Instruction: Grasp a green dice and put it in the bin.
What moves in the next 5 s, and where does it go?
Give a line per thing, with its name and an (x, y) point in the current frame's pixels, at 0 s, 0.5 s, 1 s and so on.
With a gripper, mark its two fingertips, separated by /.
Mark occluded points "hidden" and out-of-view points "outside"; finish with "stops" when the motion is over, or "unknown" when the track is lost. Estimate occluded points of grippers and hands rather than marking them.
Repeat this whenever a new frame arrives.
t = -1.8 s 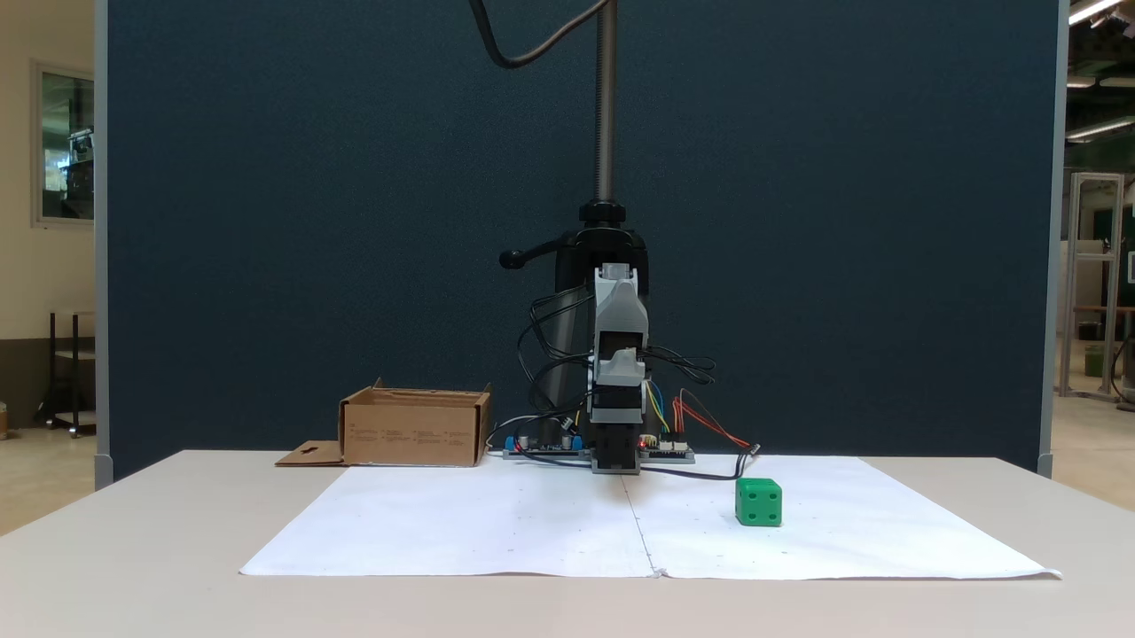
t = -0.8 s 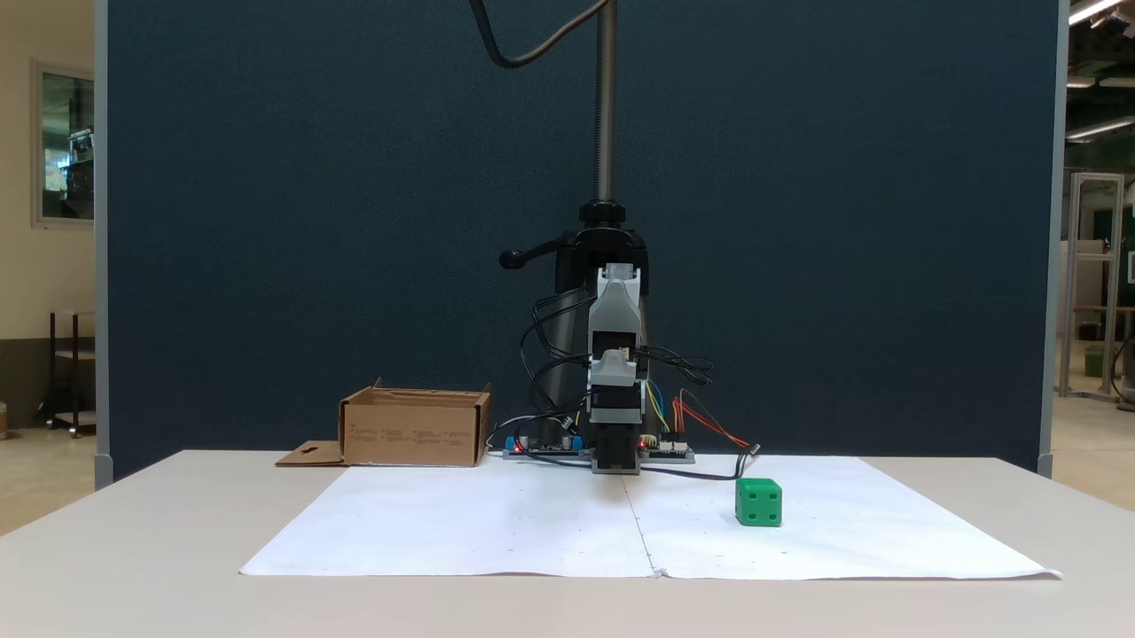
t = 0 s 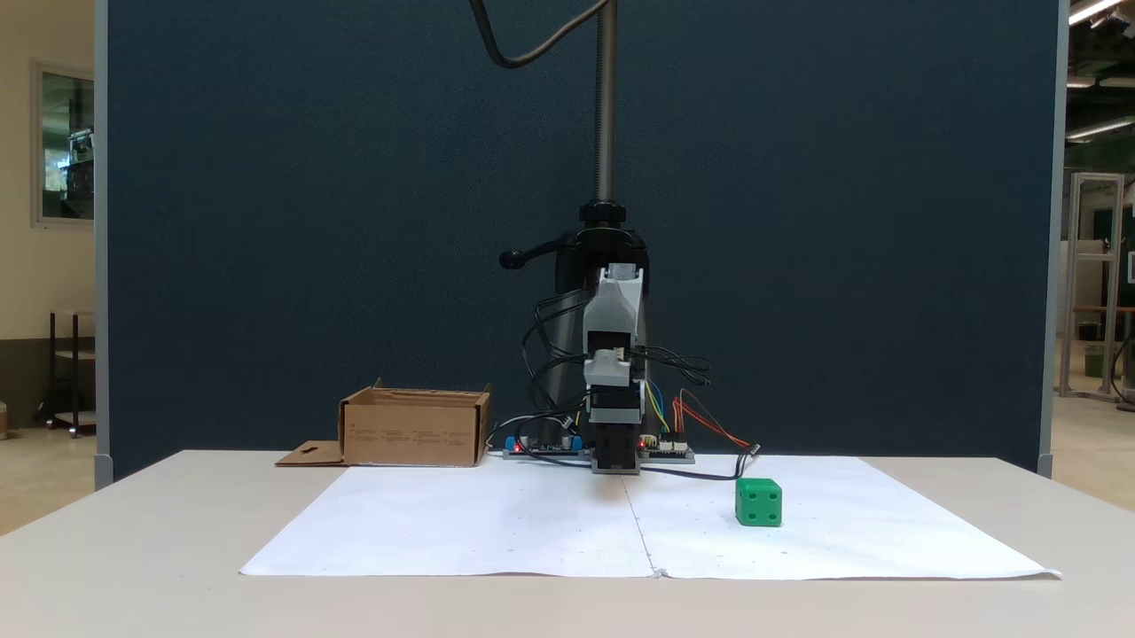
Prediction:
gripper: (613, 252)/(611, 297) (610, 257)/(608, 309) (608, 243)/(608, 305) (626, 303)/(634, 348) (676, 347)/(680, 363) (731, 332)/(728, 354) (763, 372)/(759, 388) (778, 396)/(776, 407) (793, 423)/(787, 429) (790, 456)/(784, 457) (806, 472)/(798, 472)

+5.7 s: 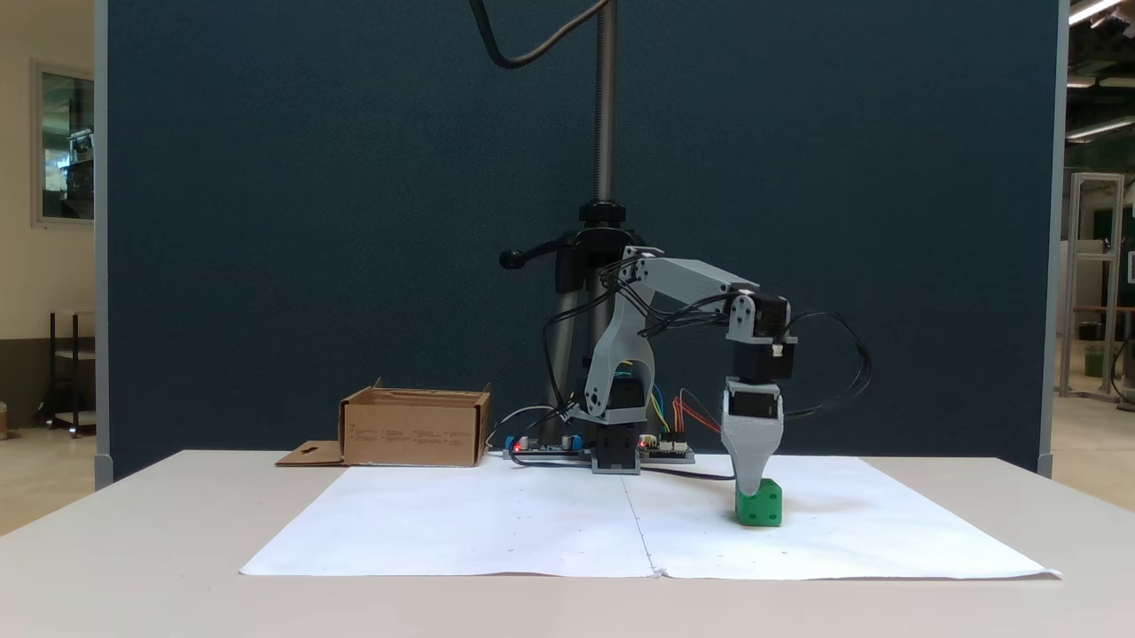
green dice: (759, 502) (759, 502) (759, 502) (759, 502) (759, 502) (758, 502) (754, 492) (735, 444) (652, 397) (488, 345) (420, 333)
gripper: (802, 494)/(794, 489) (807, 516)/(797, 508) (808, 525)/(798, 517) (814, 529)/(803, 521) (810, 530)/(801, 521) (804, 533)/(798, 527) (802, 530)/(798, 526) (783, 487)/(780, 487) (691, 387)/(696, 400) (420, 327)/(443, 347) (356, 281)/(373, 300)

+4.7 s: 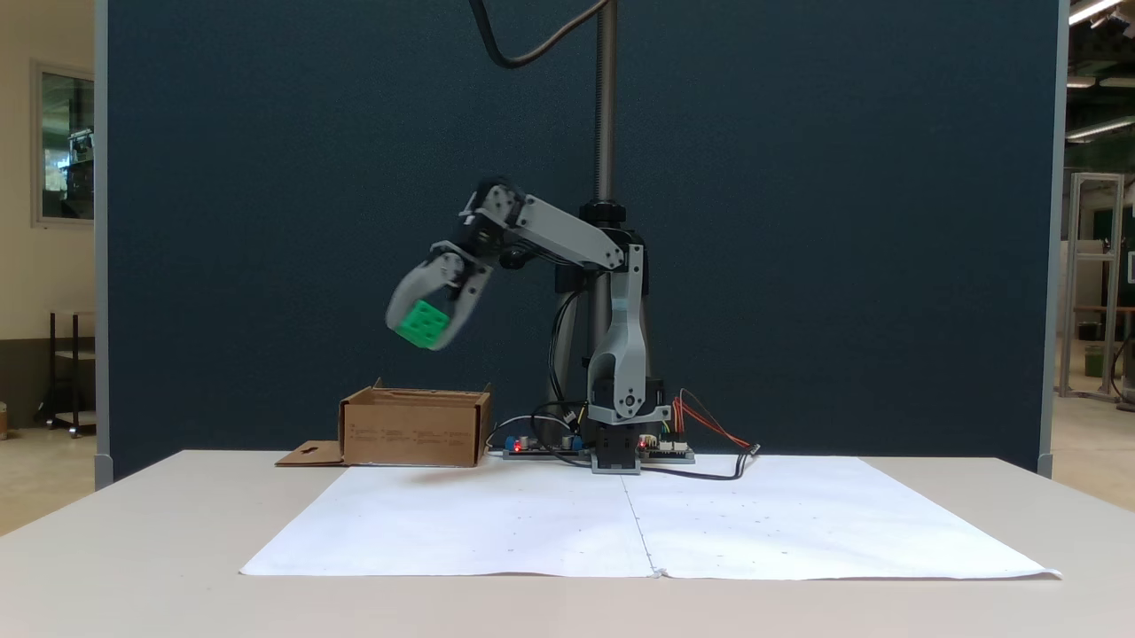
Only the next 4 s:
green dice: (422, 324) (419, 339) (416, 353) hidden hidden hidden hidden hidden hidden
gripper: (358, 291)/(379, 312) (364, 290)/(382, 307) (366, 321)/(386, 334) (356, 308)/(381, 328) (388, 222)/(420, 271) (627, 245)/(627, 305) (638, 283)/(638, 342) (637, 334)/(638, 391) (633, 330)/(635, 387)

